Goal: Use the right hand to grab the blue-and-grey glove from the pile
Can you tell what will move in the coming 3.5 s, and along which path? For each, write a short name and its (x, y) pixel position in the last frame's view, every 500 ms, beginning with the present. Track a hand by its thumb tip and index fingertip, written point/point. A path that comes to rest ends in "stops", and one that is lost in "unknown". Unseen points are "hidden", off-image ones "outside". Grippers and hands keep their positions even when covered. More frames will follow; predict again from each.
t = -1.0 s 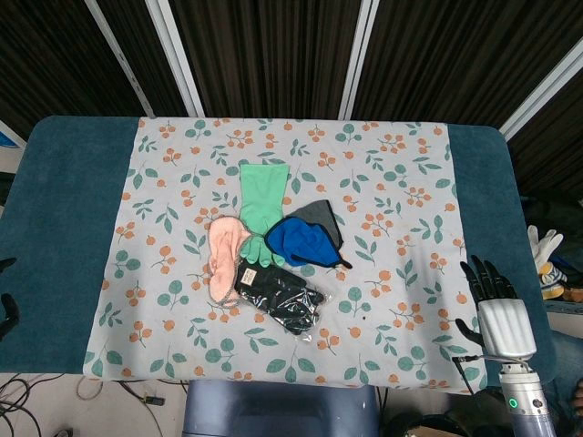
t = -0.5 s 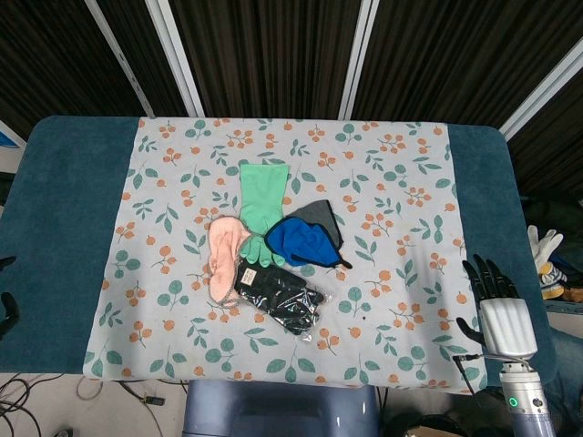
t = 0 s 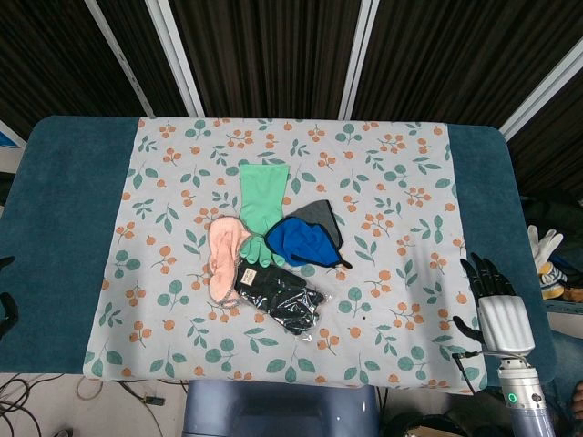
blue-and-grey glove: (308, 236) (308, 236) (308, 236) (308, 236) (307, 235) (305, 232) (310, 228) (323, 209)
right robot hand: (455, 317)/(462, 259) (417, 283)/(411, 224) (361, 264)/(351, 208) (324, 264)/(312, 213) (311, 260)/(299, 220) (304, 249)/(294, 223) (310, 240)/(304, 216) (329, 223)/(327, 196)

